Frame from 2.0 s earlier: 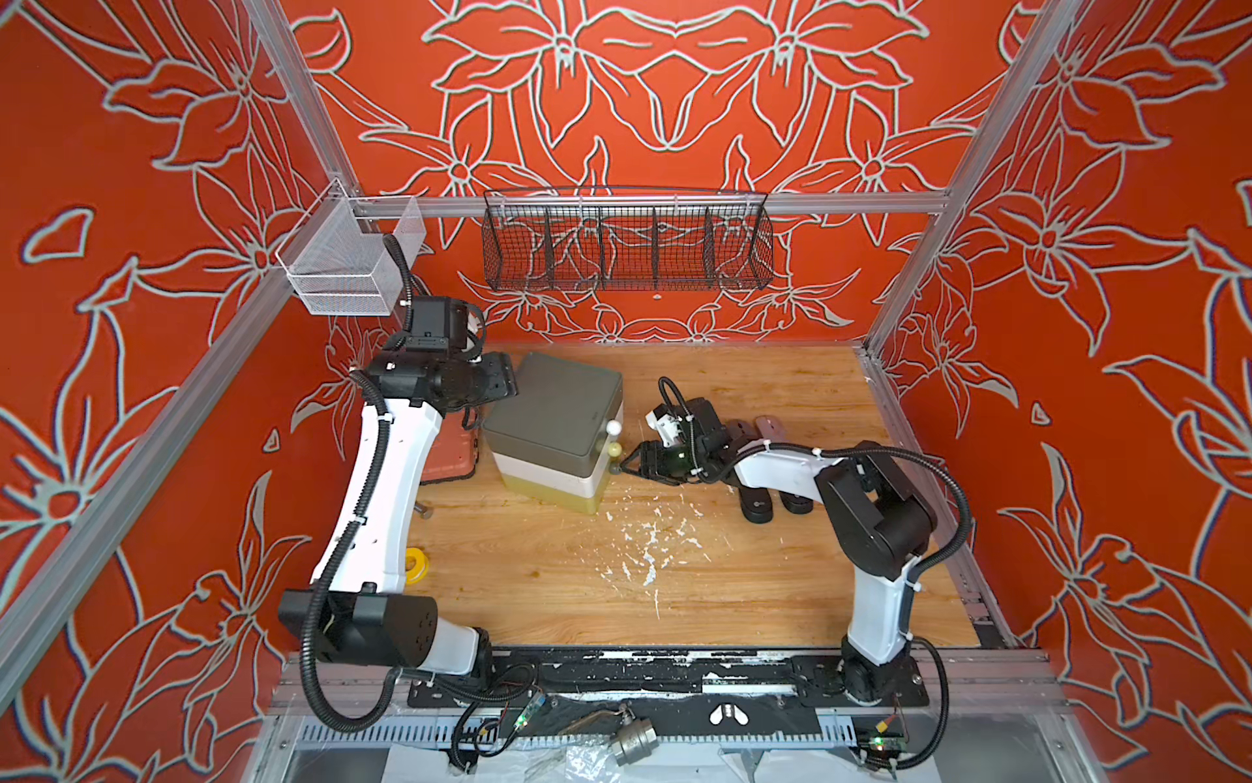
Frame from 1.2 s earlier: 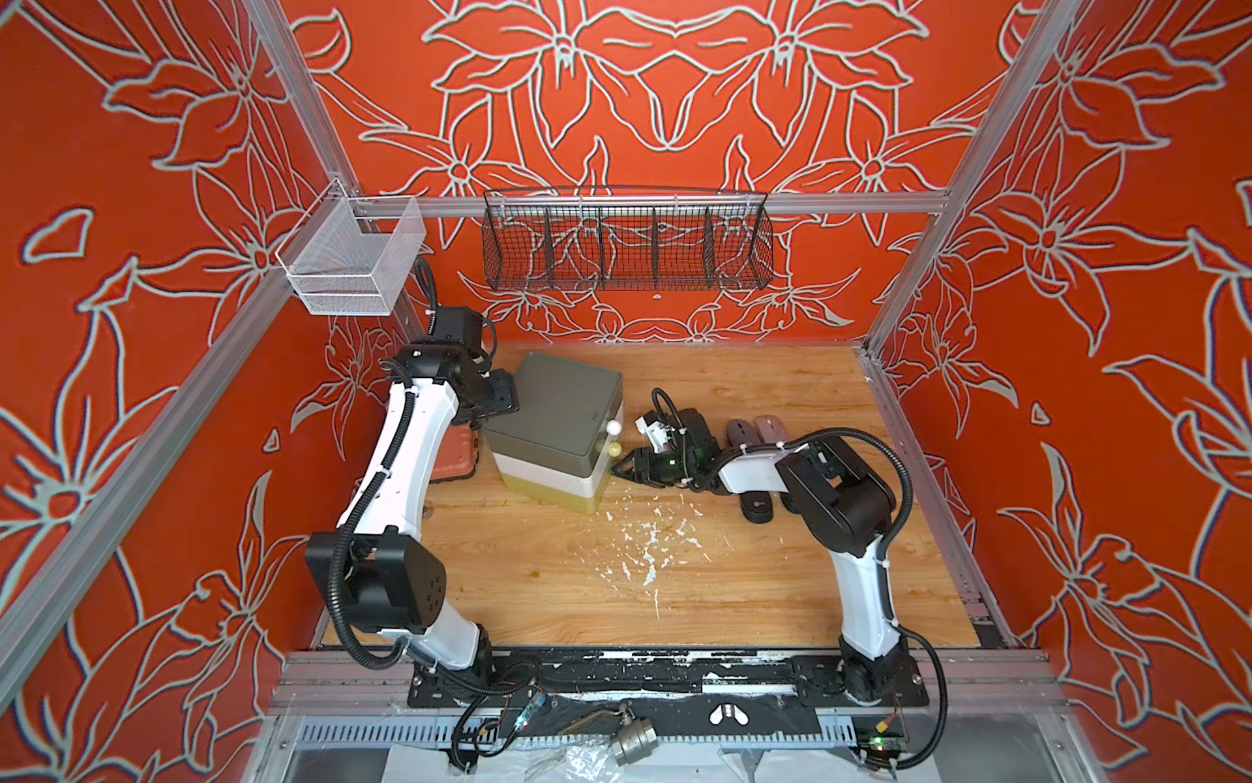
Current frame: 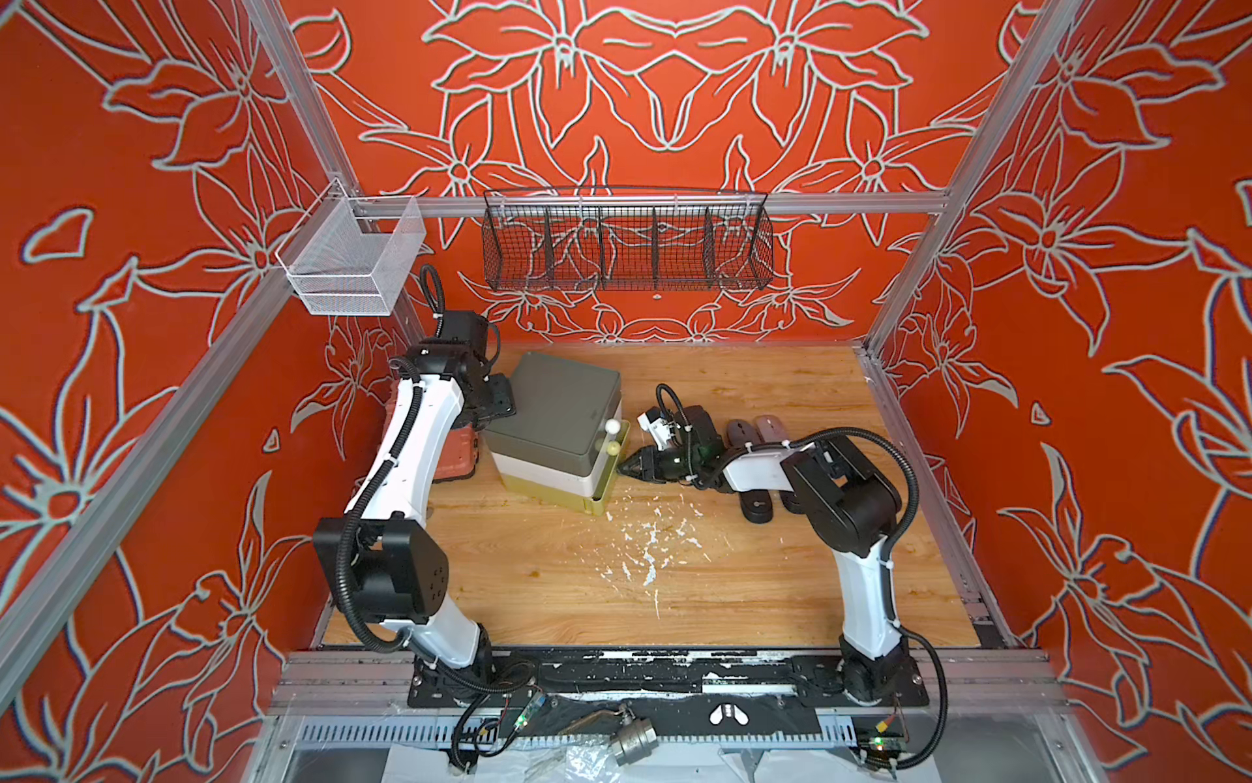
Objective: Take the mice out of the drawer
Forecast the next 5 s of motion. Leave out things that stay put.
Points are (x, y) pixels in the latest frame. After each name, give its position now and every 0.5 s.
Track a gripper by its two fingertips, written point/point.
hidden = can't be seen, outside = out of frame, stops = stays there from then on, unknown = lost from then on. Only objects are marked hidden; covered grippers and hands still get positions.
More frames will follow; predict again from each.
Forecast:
yellow drawer: (569, 462) (604, 466) (621, 469) stops
left gripper: (513, 413)/(509, 386) (513, 413)/(509, 386) (513, 410)/(509, 383) (517, 404)/(511, 376) (530, 422)/(521, 394) (537, 438)/(528, 412) stops
right gripper: (616, 470)/(618, 464) (648, 480)/(650, 474) (664, 484)/(666, 478) (665, 469)/(668, 461) (633, 467)/(638, 453) (611, 475)/(617, 456) (606, 478)/(612, 456) stops

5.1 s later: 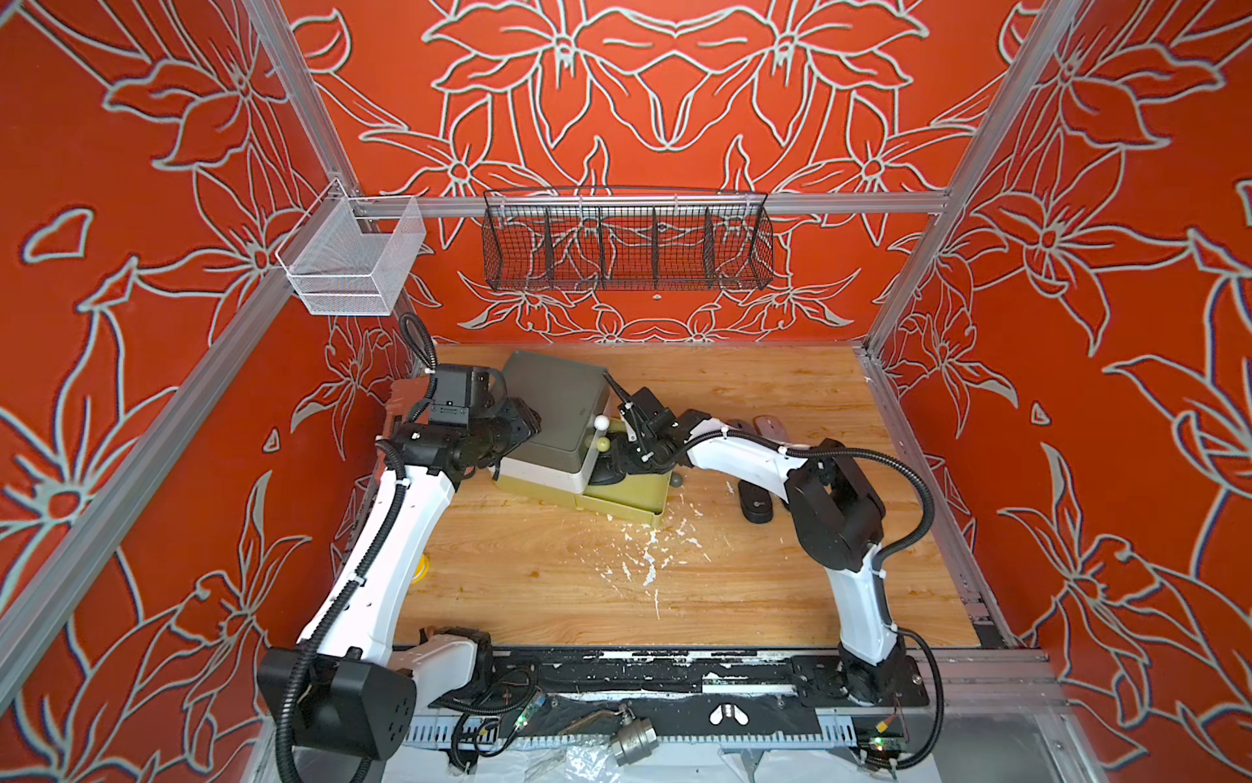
right gripper: (601, 476)/(606, 458) (640, 470)/(636, 450) (638, 472)/(632, 452) (614, 468)/(616, 452) (614, 464)/(616, 450) (620, 474)/(617, 459) (630, 484)/(614, 468) stops

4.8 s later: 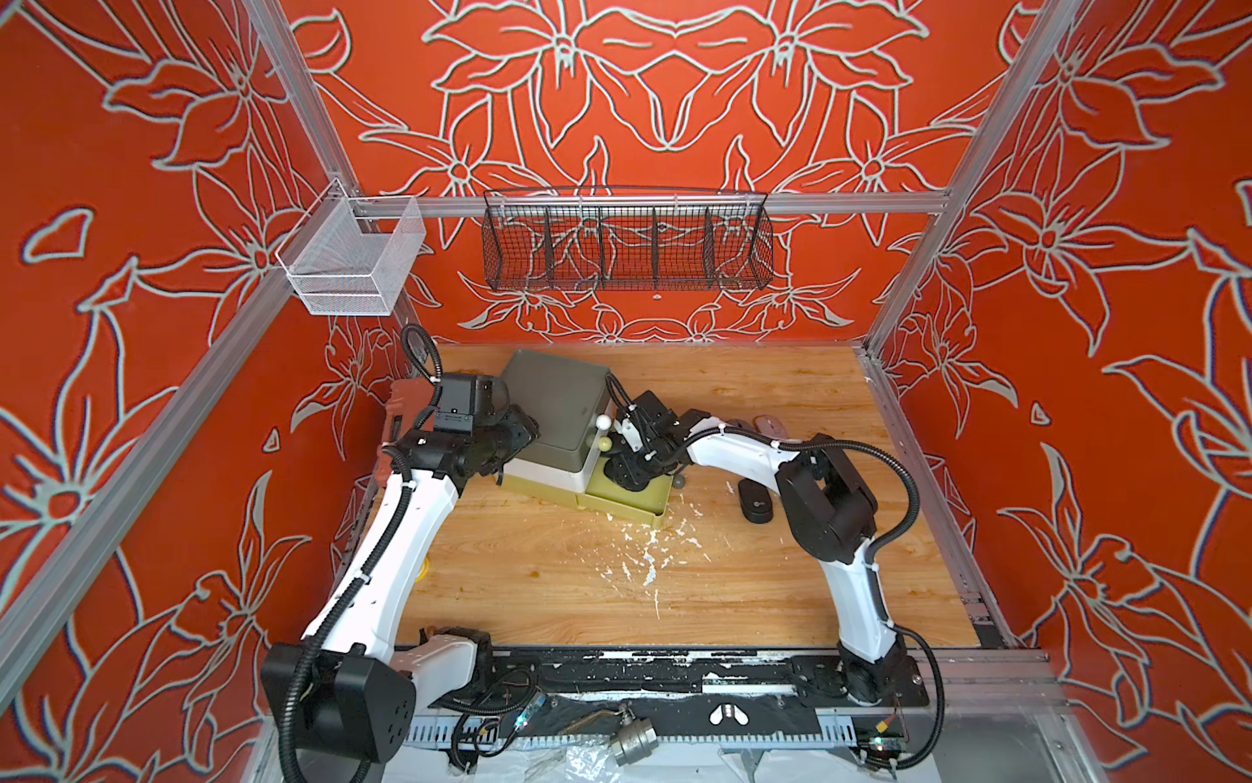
black computer mouse: (626, 474) (628, 476) (631, 476) (633, 476) (636, 476) (647, 464) (686, 437) (707, 437) stops
left gripper: (536, 438)/(528, 415) (536, 438)/(528, 415) (536, 438)/(528, 414) (536, 437)/(528, 413) (536, 435)/(528, 412) (541, 435)/(533, 411) (555, 436)/(547, 412) (570, 436)/(563, 412) stops
right gripper: (638, 482)/(618, 462) (642, 478)/(616, 466) (644, 477)/(618, 469) (647, 476)/(620, 471) (650, 476)/(623, 472) (661, 464)/(634, 460) (700, 437)/(672, 433) (720, 437)/(693, 433) (721, 436)/(695, 432) (714, 425)/(697, 416) (694, 425)/(683, 413)

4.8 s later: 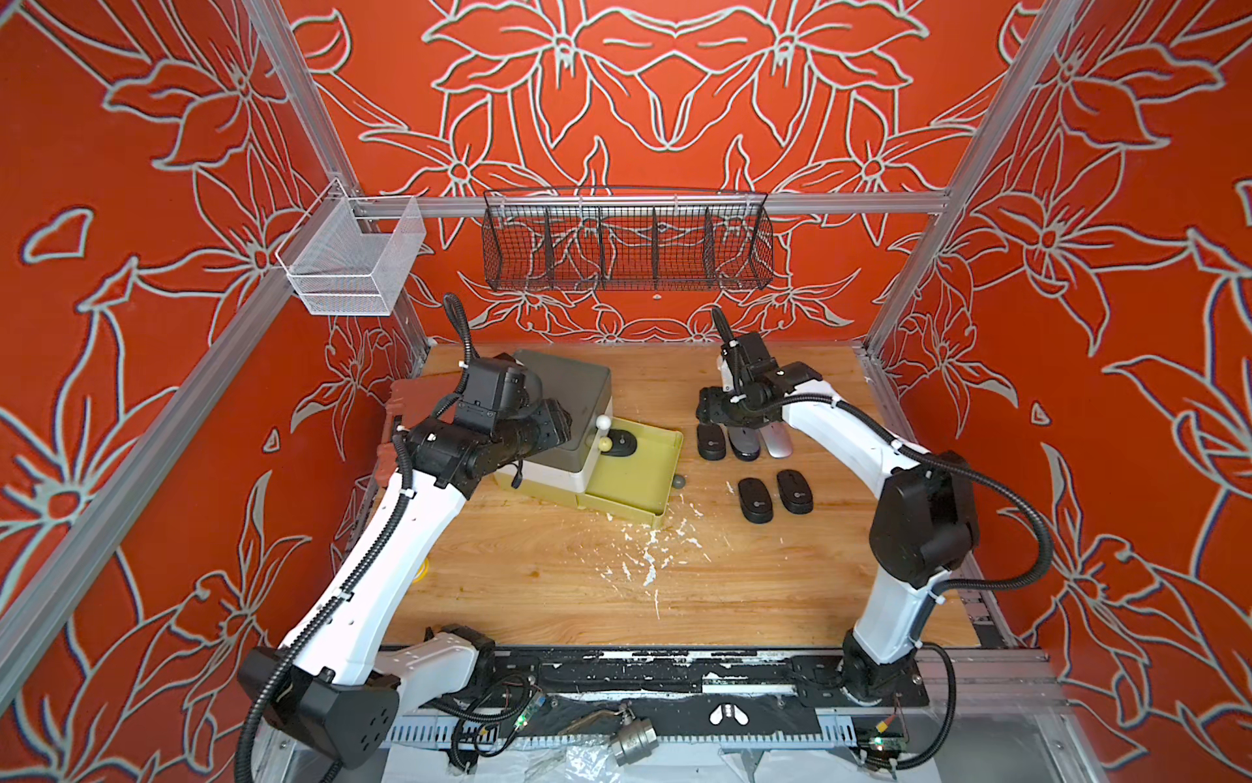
black computer mouse: (618, 444) (618, 444) (618, 444) (618, 444) (619, 445) (629, 458) (636, 468) stops
right gripper: (710, 419)/(698, 407) (671, 435)/(659, 422) (640, 444)/(628, 430) (627, 442)/(615, 429) (625, 443)/(613, 432) (633, 454)/(621, 442) (641, 465)/(626, 452) (643, 473)/(626, 455) (642, 476)/(626, 456) (642, 476)/(628, 456) (650, 469)/(631, 457)

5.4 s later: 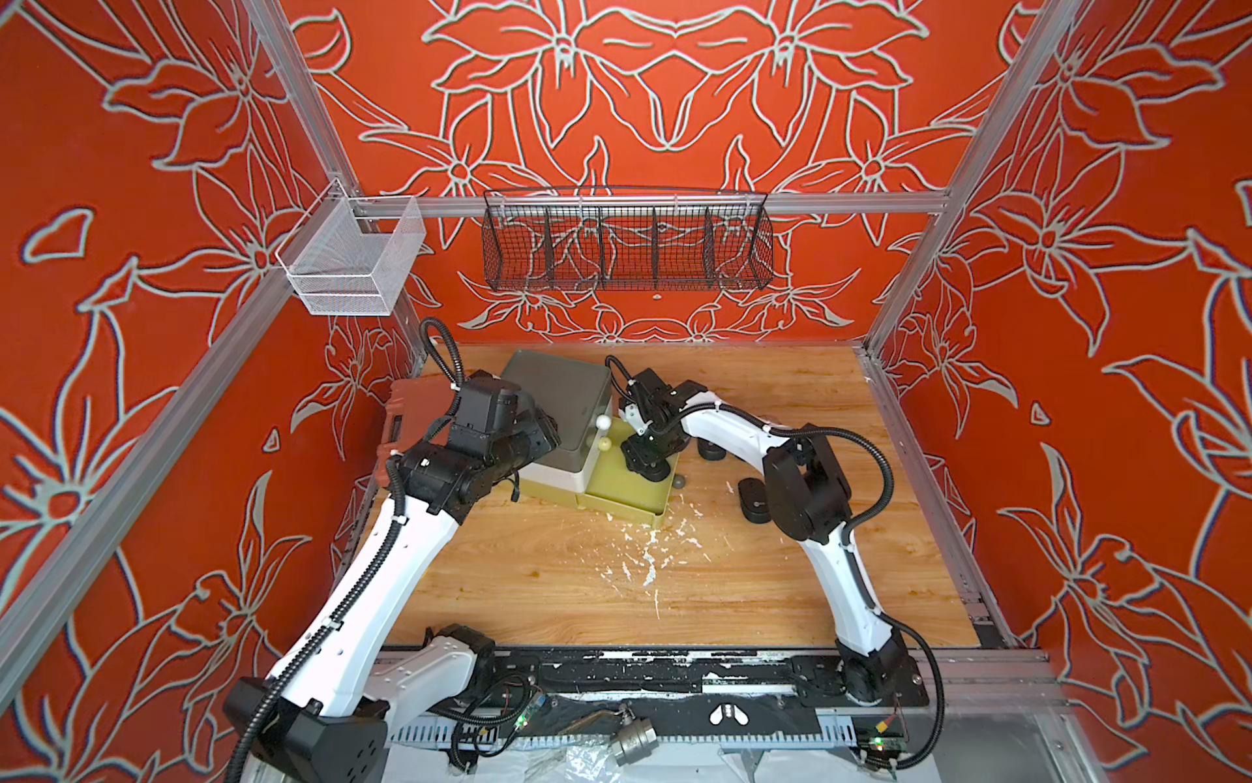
small grey, white and yellow drawer cabinet: (546, 427) (546, 427) (546, 427) (546, 427) (546, 427) (546, 427) (546, 427) (546, 427) (546, 427) (559, 427) (581, 428)
yellow drawer: (630, 468) (630, 468) (630, 468) (630, 468) (630, 468) (630, 468) (630, 468) (630, 468) (630, 468) (619, 466) (604, 463)
black computer mouse: (648, 462) (644, 466) (650, 456) (657, 446) (675, 454) (701, 474) (716, 485) stops
left gripper: (558, 442)/(550, 419) (558, 442)/(550, 419) (561, 442)/(554, 417) (566, 441)/(558, 416) (578, 444)/(571, 418) (596, 449)/(589, 422) (591, 440)/(585, 412) (552, 408)/(545, 380) (519, 392)/(510, 365) (531, 398)/(520, 371) (561, 409)/(550, 383)
right gripper: (657, 460)/(632, 458) (657, 464)/(630, 466) (664, 454)/(636, 456) (670, 443)/(643, 445) (688, 451)/(660, 452) (714, 471)/(685, 472) (729, 483)/(699, 483) (726, 482)/(695, 480) (691, 483)/(679, 470) (668, 476)/(665, 460) (654, 466)/(655, 453)

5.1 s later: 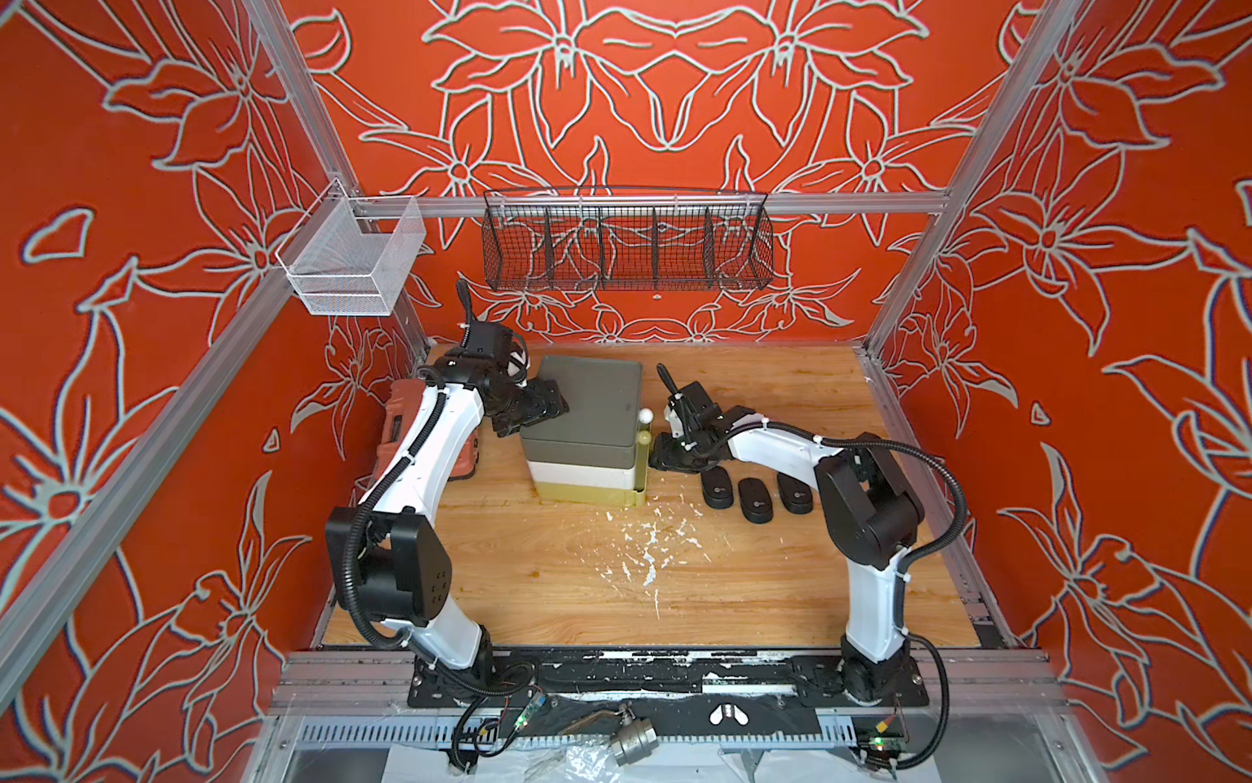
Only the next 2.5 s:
left gripper: (567, 411)/(556, 386) (578, 407)/(566, 381) (551, 424)/(538, 396) (505, 483)/(491, 453) (524, 503)/(517, 478) (536, 495)/(532, 474)
right gripper: (651, 464)/(653, 452) (659, 463)/(661, 451) (698, 458)/(699, 443) (773, 465)/(774, 441) (788, 488)/(790, 465) (780, 491)/(780, 472)

